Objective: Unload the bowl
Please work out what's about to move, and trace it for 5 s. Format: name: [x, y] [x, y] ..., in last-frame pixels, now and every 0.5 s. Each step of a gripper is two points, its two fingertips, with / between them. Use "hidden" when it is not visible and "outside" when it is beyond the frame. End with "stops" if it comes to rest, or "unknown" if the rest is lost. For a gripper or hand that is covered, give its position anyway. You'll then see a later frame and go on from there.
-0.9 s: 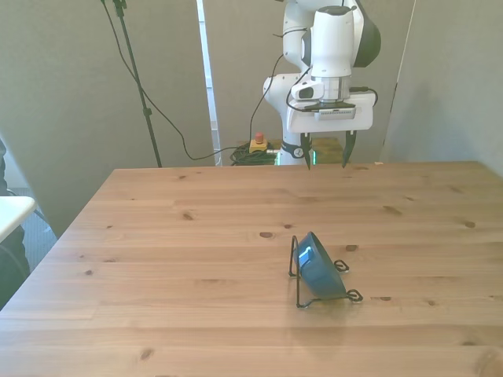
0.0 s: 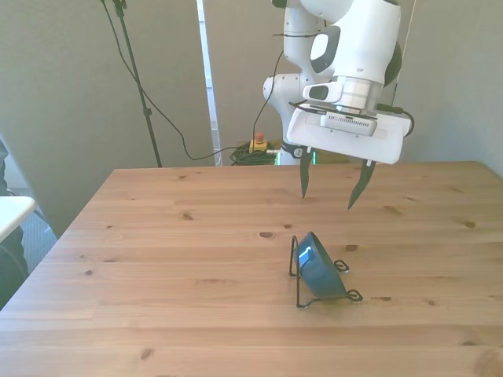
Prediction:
blue bowl: [320, 268] [320, 268] [320, 268] [320, 268] [321, 267] [322, 267] [341, 254] [365, 201] [328, 204] [318, 220] [315, 222]
gripper: [306, 194]/[347, 205] [301, 215]/[342, 233] [295, 232]/[334, 256] [297, 232]/[333, 257] [300, 237]/[317, 249] [303, 243]/[305, 246] [317, 234]/[317, 234] [339, 197]/[339, 197] [302, 204]/[302, 204] [292, 223]/[292, 223] [286, 222]/[288, 222]

